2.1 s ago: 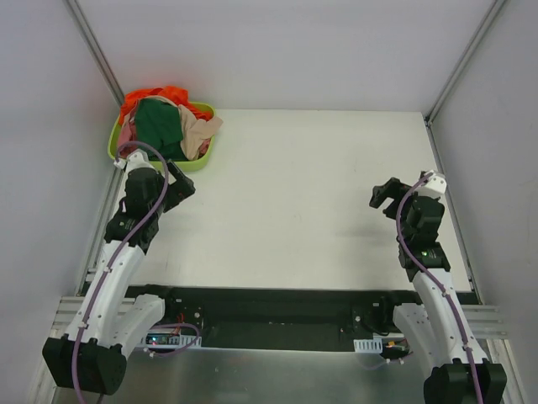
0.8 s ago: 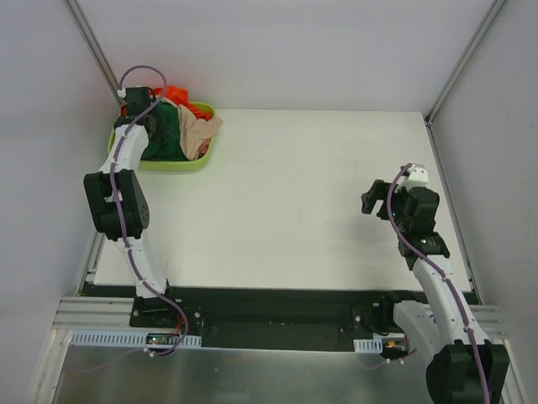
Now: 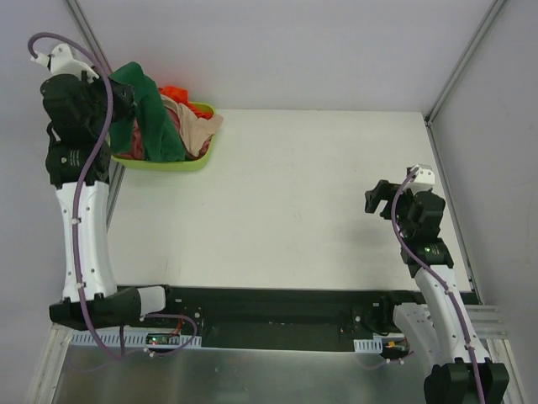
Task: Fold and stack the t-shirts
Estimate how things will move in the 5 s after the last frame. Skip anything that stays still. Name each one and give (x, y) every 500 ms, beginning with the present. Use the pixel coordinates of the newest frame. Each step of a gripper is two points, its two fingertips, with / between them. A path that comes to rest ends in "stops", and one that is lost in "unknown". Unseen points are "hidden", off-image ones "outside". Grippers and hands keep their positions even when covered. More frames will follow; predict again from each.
dark green t-shirt: (148, 115) (180, 135) (237, 162) (294, 197) (310, 207) (311, 207) (312, 208) (311, 206) (303, 201) (304, 204) (309, 214)
robot's left gripper: (130, 87)/(130, 87) (148, 70)/(148, 70) (269, 85)/(269, 85) (277, 200)/(277, 200) (239, 216)/(265, 215) (267, 224)/(282, 223) (272, 229)/(281, 228) (270, 229)/(270, 229) (231, 186)/(231, 186) (183, 160)/(183, 160) (161, 170)/(161, 170)
robot's right gripper: (369, 191)/(396, 195) (368, 190)/(395, 193) (367, 189)/(394, 192) (367, 190)/(394, 194) (328, 196)/(352, 193) (300, 196)/(320, 191) (314, 198)/(317, 198) (330, 188)/(330, 188) (370, 178)/(370, 178) (400, 170)/(400, 170) (431, 156)/(431, 156)

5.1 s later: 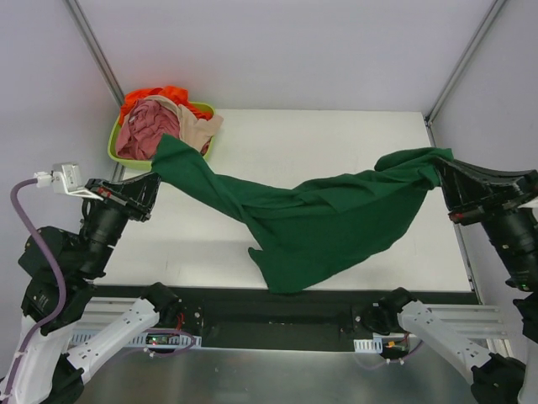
dark green t-shirt: (309, 215) (332, 217) (340, 221) (341, 222) (341, 222) (335, 214) (318, 189) (320, 186) (320, 186) (317, 182) (308, 169)
robot's left gripper: (159, 169)/(159, 169) (184, 163)/(186, 163) (186, 209)/(212, 195) (220, 191)/(246, 183) (229, 194)/(244, 190) (232, 197)/(232, 197) (214, 200)/(214, 200) (216, 201)/(216, 201) (223, 208)/(223, 208) (219, 206)/(219, 206) (194, 157)/(194, 157)
robot's right gripper: (437, 152)/(437, 152) (419, 104)/(419, 104) (346, 153)/(374, 150) (341, 213)/(368, 219) (333, 235)/(358, 242) (330, 232)/(355, 238) (319, 187)/(343, 191) (336, 228)/(363, 234) (337, 253)/(361, 256) (347, 249)/(348, 249) (403, 158)/(403, 158)

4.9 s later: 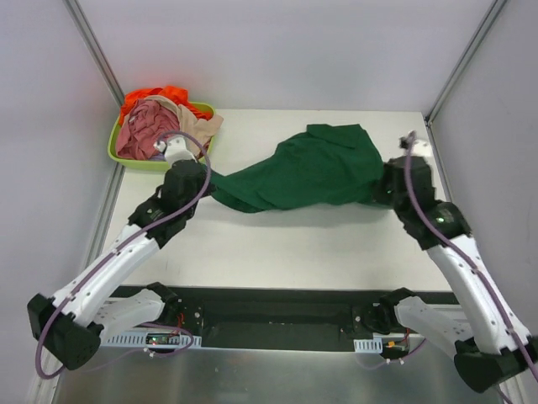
dark green t-shirt: (308, 171) (309, 165) (310, 187) (311, 214) (311, 232) stops
robot's left gripper: (205, 174)/(205, 174) (140, 128)/(140, 128) (118, 125)/(118, 125) (204, 114)/(207, 114) (217, 140)/(242, 138) (220, 186)/(246, 181) (219, 212)/(244, 206) stops
robot's right gripper: (379, 183)/(379, 183) (469, 100)/(469, 100) (517, 102)/(517, 102) (417, 89)/(417, 89) (365, 138)/(392, 141) (355, 165)/(381, 173) (348, 159)/(369, 172) (346, 152)/(361, 166) (351, 152)/(353, 155) (341, 132)/(346, 137) (335, 134)/(354, 146)

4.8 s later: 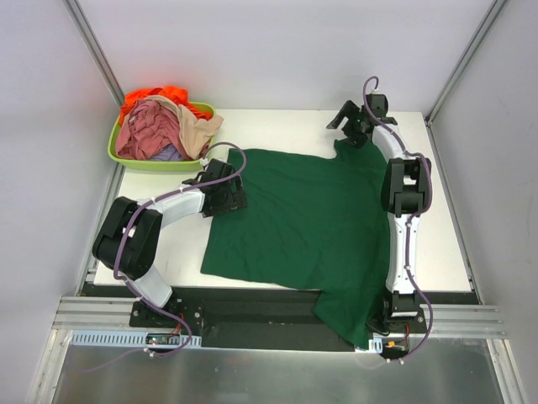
dark green t-shirt: (312, 229) (312, 229) (312, 229) (310, 209) (312, 200) (313, 194) stops
robot's left gripper: (218, 212)/(243, 205) (217, 199)/(244, 192) (230, 205)/(256, 201) (226, 184)/(250, 179) (229, 176)/(253, 172) (228, 167)/(254, 162) (198, 237)/(222, 227) (200, 246)/(208, 242) (206, 241)/(214, 237) (205, 237)/(214, 233) (211, 230)/(211, 230)
robot's right gripper: (330, 126)/(347, 139) (361, 162)/(386, 173) (368, 204)/(393, 213) (366, 183)/(389, 191) (368, 167)/(391, 176) (377, 161)/(402, 171) (373, 204)/(395, 221) (367, 207)/(387, 223) (370, 212)/(392, 228) (370, 215)/(393, 230) (372, 217)/(394, 233)

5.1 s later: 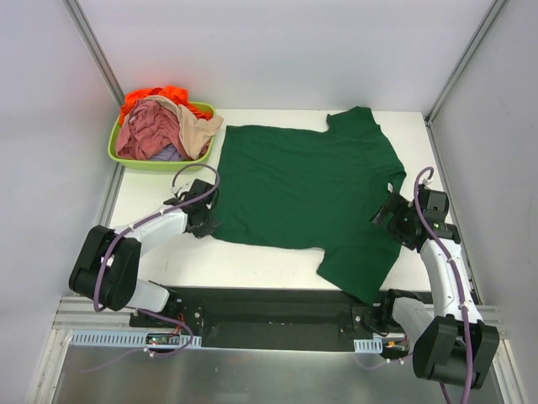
dark green t-shirt: (313, 194) (313, 194) (313, 194) (313, 194) (311, 194) (309, 194) (305, 198) (301, 207) (299, 202) (300, 191) (299, 186)
robot's left gripper: (210, 231)/(210, 231) (208, 230)/(208, 230) (207, 230)/(207, 230) (207, 230)/(207, 230) (207, 231)/(207, 231) (207, 227)/(207, 227) (198, 238)/(198, 238) (198, 259)/(198, 259) (198, 238)/(198, 238) (202, 220)/(202, 220) (199, 207)/(199, 207)
robot's right gripper: (371, 220)/(393, 235) (345, 260)/(371, 267) (348, 287)/(365, 290) (356, 289)/(359, 289) (361, 282)/(361, 282) (368, 265)/(368, 265) (367, 276)/(367, 276) (362, 283)/(362, 283) (373, 247)/(373, 247) (373, 206)/(373, 206) (369, 184)/(369, 184)

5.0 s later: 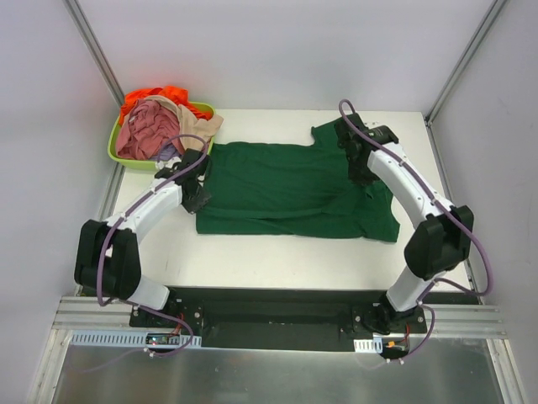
dark green t-shirt: (299, 185) (299, 184) (299, 184) (299, 184) (299, 183) (296, 179) (293, 175) (293, 176) (292, 179) (296, 195) (294, 228)
robot's left gripper: (199, 207)/(199, 207) (198, 206)/(207, 200) (191, 204)/(214, 189) (213, 210)/(236, 196) (220, 216)/(242, 202) (218, 216)/(240, 203) (215, 215)/(237, 202) (212, 216)/(235, 204) (212, 216)/(235, 204) (210, 237)/(233, 224) (206, 270)/(230, 258)
robot's right gripper: (368, 183)/(368, 183) (367, 174)/(367, 174) (361, 163)/(365, 164) (338, 195)/(364, 202) (322, 193)/(343, 205) (315, 168)/(331, 184) (308, 154)/(325, 169) (317, 159)/(338, 169) (338, 197)/(360, 210) (354, 216)/(373, 234) (364, 253)/(384, 273)

